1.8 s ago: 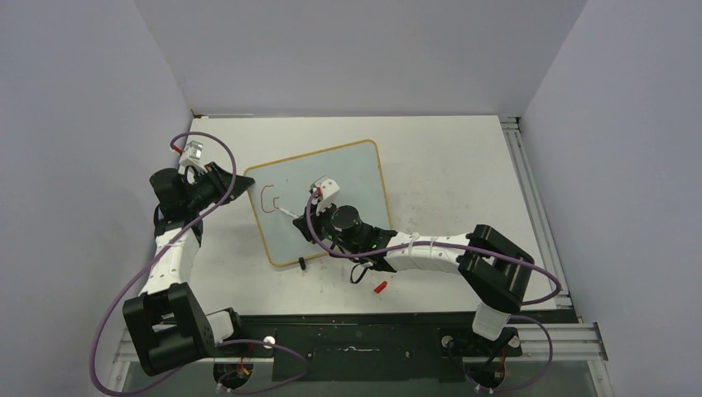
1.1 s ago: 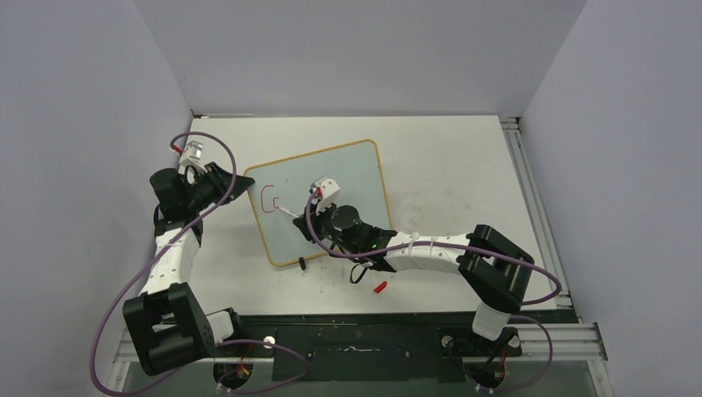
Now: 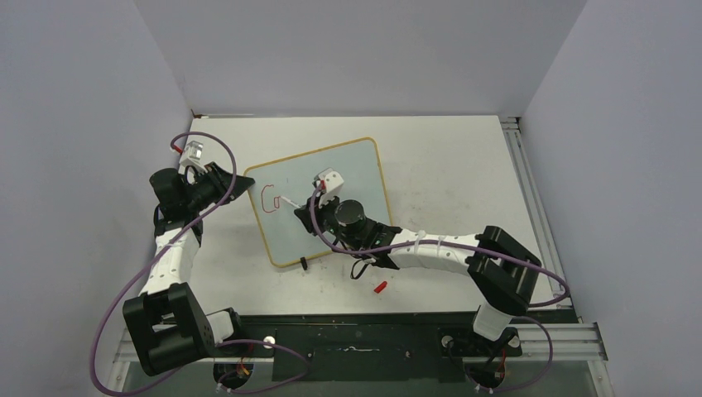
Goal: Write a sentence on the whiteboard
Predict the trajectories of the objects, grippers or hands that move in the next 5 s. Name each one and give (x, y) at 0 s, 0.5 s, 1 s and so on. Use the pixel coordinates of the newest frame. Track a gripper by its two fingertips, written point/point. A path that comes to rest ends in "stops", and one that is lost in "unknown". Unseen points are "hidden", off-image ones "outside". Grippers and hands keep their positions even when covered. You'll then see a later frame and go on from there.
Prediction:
robot's right gripper: (296, 210)/(300, 208) (296, 207)/(300, 204) (297, 209)/(300, 207) (297, 213)/(301, 211) (298, 214)/(301, 211) (301, 222)/(304, 219) (303, 219)/(307, 216) (302, 214)/(306, 212) (302, 212)/(306, 210) (304, 217)/(308, 214) (307, 223)/(310, 221)

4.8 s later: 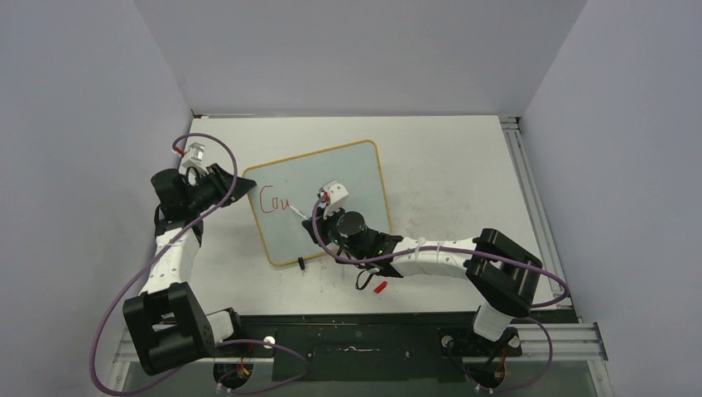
white marker with red tip: (304, 217) (308, 216) (306, 213) (303, 210) (303, 209) (303, 208) (306, 208) (311, 212) (312, 214) (311, 208) (312, 204)

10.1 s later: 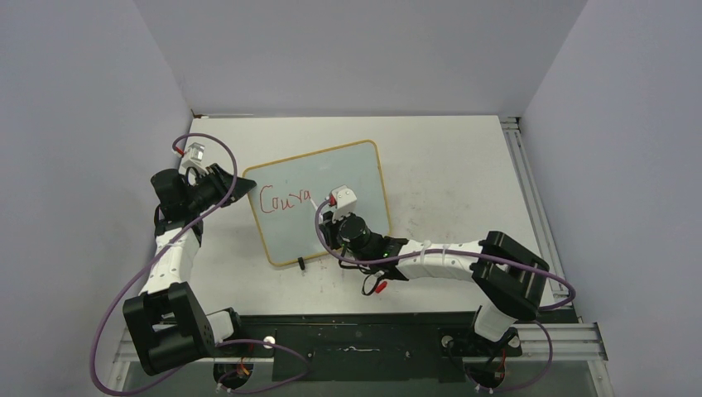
robot's right gripper: (322, 224)/(326, 222) (325, 224)/(329, 222) (327, 221)/(331, 219) (328, 217)/(332, 215) (324, 217)/(328, 215) (325, 224)/(329, 222) (327, 224)/(331, 222) (327, 216)/(331, 214) (328, 224)/(332, 222) (328, 241)/(332, 239) (320, 231)/(324, 229)

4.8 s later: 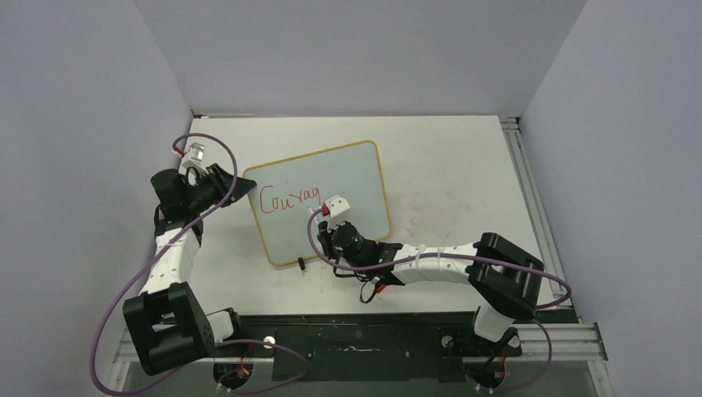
white marker with red tip: (318, 222) (330, 204) (331, 205) (330, 207) (329, 208) (331, 206) (333, 204) (332, 205) (332, 209) stops
robot's right gripper: (319, 236)/(323, 234) (330, 218)/(335, 216) (332, 219)/(336, 217) (333, 223)/(337, 221) (333, 223)/(337, 221) (337, 220)/(341, 218) (335, 217)/(339, 215) (333, 219)/(337, 217) (333, 224)/(337, 222) stops

